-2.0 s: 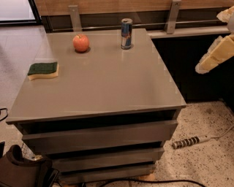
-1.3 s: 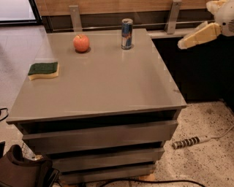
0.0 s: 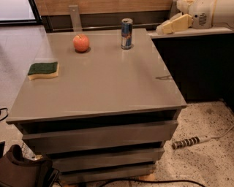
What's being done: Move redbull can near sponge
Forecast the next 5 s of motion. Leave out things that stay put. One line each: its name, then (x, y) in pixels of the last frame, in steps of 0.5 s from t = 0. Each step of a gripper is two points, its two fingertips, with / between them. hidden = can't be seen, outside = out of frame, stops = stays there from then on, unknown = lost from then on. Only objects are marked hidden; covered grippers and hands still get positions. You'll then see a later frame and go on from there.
blue and silver Red Bull can: (127, 34) (127, 34) (127, 34) (127, 34) (127, 34) (127, 34) (126, 34) (125, 34) (125, 34) (123, 35) (122, 35)
robot gripper: (158, 31)/(178, 3) (148, 32)/(168, 8) (141, 34)/(160, 13) (135, 36)/(153, 18) (127, 38)/(145, 22) (122, 34)/(142, 20) (119, 33)/(136, 22) (117, 33)/(130, 24) (115, 33)/(124, 26) (116, 33)/(119, 28) (115, 33)/(117, 28)

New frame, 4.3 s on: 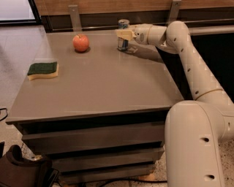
blue and silver Red Bull can: (123, 35) (122, 35) (120, 33) (116, 27) (109, 18) (98, 20) (86, 32) (80, 42) (74, 51) (72, 56) (72, 56)
robot gripper: (117, 33)/(119, 28) (116, 33)/(118, 28) (113, 30)/(116, 26) (108, 24)/(111, 20) (100, 15)/(103, 10) (87, 17)/(91, 12) (75, 30)/(79, 24) (69, 40)/(73, 35) (64, 49)/(68, 44) (62, 54)/(67, 48) (61, 54)/(66, 49)

